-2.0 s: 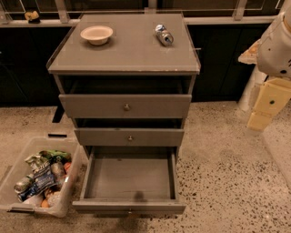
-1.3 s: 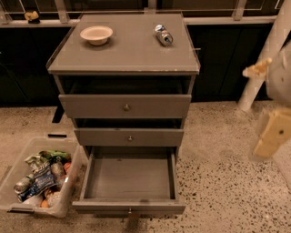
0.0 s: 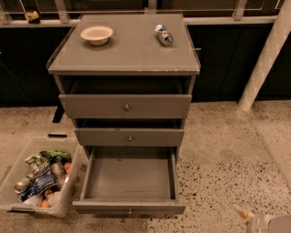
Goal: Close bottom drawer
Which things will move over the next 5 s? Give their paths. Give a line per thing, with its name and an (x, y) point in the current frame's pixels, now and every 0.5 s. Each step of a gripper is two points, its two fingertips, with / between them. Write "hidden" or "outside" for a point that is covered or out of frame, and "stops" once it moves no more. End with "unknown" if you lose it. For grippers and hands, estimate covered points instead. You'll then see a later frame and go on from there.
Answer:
robot gripper with yellow fingers: (234, 207)/(241, 231) (224, 223)/(232, 231) (207, 228)/(217, 231) (196, 230)/(206, 231) (189, 223)/(199, 231) (183, 211)/(194, 231) (180, 199)/(191, 231) (182, 200)/(192, 231) (186, 212)/(192, 231) (187, 212)/(191, 231) (186, 204)/(188, 231)

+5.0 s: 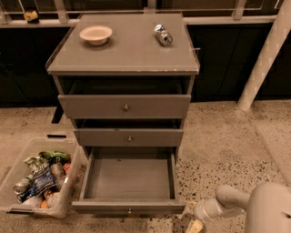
gray drawer with metal knob: (130, 181) (130, 181) (130, 181) (130, 181) (130, 181) (131, 179) (131, 176) (131, 170) (132, 165) (132, 161) (132, 159)
robot gripper with yellow fingers: (186, 204)/(188, 231) (186, 202)/(188, 231) (190, 207)/(192, 231) (195, 214)/(198, 231) (190, 212)/(194, 231) (177, 207)/(181, 231) (169, 201)/(173, 229) (167, 189)/(168, 220) (168, 179)/(165, 210) (169, 172)/(164, 201) (171, 167)/(165, 195)

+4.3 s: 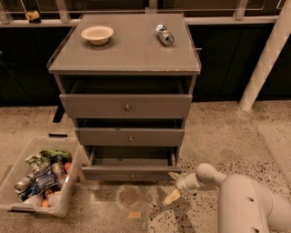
gray drawer with metal knob: (132, 162) (132, 160) (132, 158) (132, 157) stops
robot gripper with yellow fingers: (169, 173)/(164, 203) (171, 169)/(164, 197) (172, 164)/(165, 191) (174, 157)/(165, 183) (175, 147)/(163, 173) (174, 148)/(163, 175) (173, 153)/(163, 179) (172, 159)/(162, 185) (171, 163)/(162, 189) (171, 157)/(161, 182) (171, 151)/(159, 175)

